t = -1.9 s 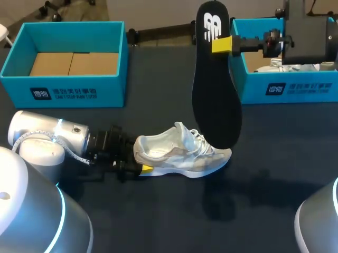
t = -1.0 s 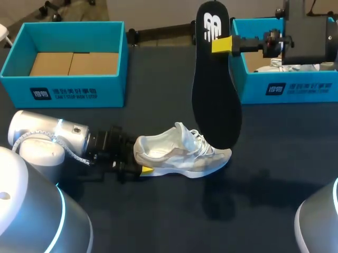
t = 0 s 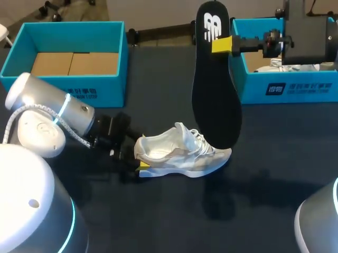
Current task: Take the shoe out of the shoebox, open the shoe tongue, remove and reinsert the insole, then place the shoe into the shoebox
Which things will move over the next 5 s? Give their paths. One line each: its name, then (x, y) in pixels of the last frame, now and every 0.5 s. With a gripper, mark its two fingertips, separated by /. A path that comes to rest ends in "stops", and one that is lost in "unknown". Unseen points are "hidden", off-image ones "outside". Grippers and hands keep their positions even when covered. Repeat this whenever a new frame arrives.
robot's left gripper: (149, 146)/(148, 166) (148, 145)/(148, 167) (147, 141)/(148, 162) (148, 141)/(150, 162) (147, 137)/(148, 161) (141, 129)/(143, 153) (136, 122)/(137, 146) (136, 120)/(138, 145) (145, 118)/(146, 142) (162, 113)/(162, 136) (174, 121)/(174, 141)

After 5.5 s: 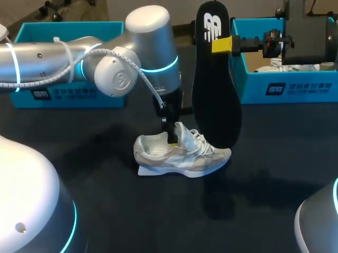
white sneaker: (182, 153) (179, 150) (176, 148) (174, 145) (172, 142) (171, 139) (176, 140) (180, 145) (182, 152) (182, 155) (182, 155)
robot's left gripper: (176, 128)/(175, 145) (175, 141)/(174, 144) (171, 138)/(170, 139) (173, 133)/(172, 134) (177, 125)/(176, 126) (176, 128)/(175, 128) (183, 130)/(182, 130) (187, 137)/(186, 137) (189, 145)/(188, 145) (199, 148)/(187, 145) (214, 126)/(187, 124)

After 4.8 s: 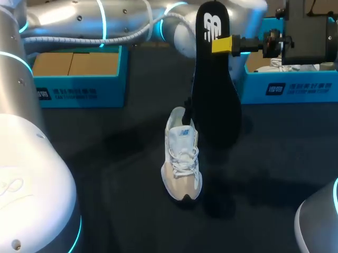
black and blue insole: (215, 79) (218, 73) (245, 63) (265, 64) (284, 68) (280, 62) (263, 65) (246, 69) (229, 71) (210, 70) (204, 72)
robot's left gripper: (211, 136)/(187, 133) (217, 115)/(189, 115) (221, 91)/(192, 96) (224, 69)/(194, 79) (222, 55)/(193, 69) (219, 54)/(194, 70) (217, 54)/(195, 72) (210, 54)/(193, 74) (208, 52)/(196, 73) (204, 53)/(198, 73) (203, 61)/(201, 70)
robot's right gripper: (212, 48)/(213, 48) (217, 41)/(217, 42) (247, 30)/(247, 30) (278, 35)/(278, 35) (286, 35)/(286, 36) (280, 31)/(280, 32) (262, 43)/(262, 43) (246, 45)/(246, 46) (230, 44)/(230, 44) (213, 43)/(213, 43) (208, 45)/(208, 45)

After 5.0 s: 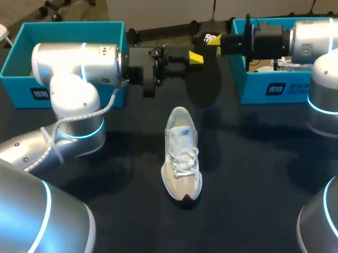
black and blue insole: (204, 72) (203, 73) (199, 71) (195, 69) (194, 68) (193, 66) (192, 64) (191, 59) (190, 60) (191, 68) (192, 76)
robot's left gripper: (203, 61)/(201, 70) (204, 66)/(204, 68) (201, 65)/(201, 67) (196, 62)/(196, 64) (195, 62)/(195, 64) (195, 63)/(195, 65) (193, 62)/(193, 64) (191, 62)/(191, 64) (190, 60)/(190, 61) (191, 68)/(191, 68) (192, 72)/(191, 71)
robot's right gripper: (208, 45)/(208, 45) (206, 46)/(206, 48) (211, 42)/(212, 64) (235, 51)/(234, 76) (253, 50)/(250, 74) stops

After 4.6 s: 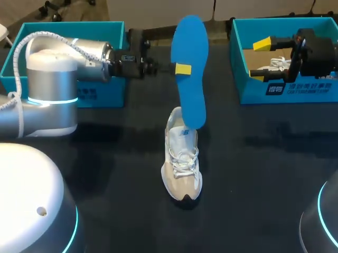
black and blue insole: (191, 70) (192, 78) (193, 80) stops
robot's right gripper: (253, 50)/(250, 73) (253, 50)/(250, 73) (253, 50)/(250, 73) (249, 44)/(250, 67) (241, 36)/(251, 59) (231, 30)/(249, 51) (218, 32)/(244, 48) (206, 35)/(238, 45) (196, 38)/(230, 43) (189, 36)/(224, 40) (188, 35)/(222, 39)

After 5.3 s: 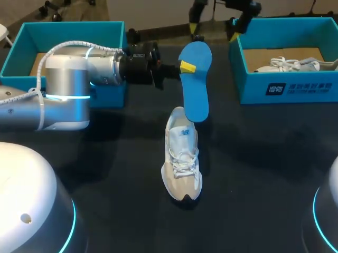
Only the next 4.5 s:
black and blue insole: (195, 80) (195, 80) (195, 80) (195, 80) (195, 80) (195, 73) (194, 63) (194, 54) (192, 50) (191, 52)
robot's left gripper: (195, 71)/(195, 69) (195, 71)/(195, 69) (195, 71)/(195, 69) (195, 71)/(195, 69) (195, 71)/(195, 69) (194, 68)/(194, 66) (193, 61)/(192, 60) (194, 57)/(193, 58) (190, 55)/(190, 56) (190, 56)/(190, 58)
robot's right gripper: (194, 33)/(227, 40) (213, 35)/(242, 46) (223, 34)/(245, 50) (235, 43)/(249, 63) (245, 56)/(252, 77) (246, 62)/(249, 83) stops

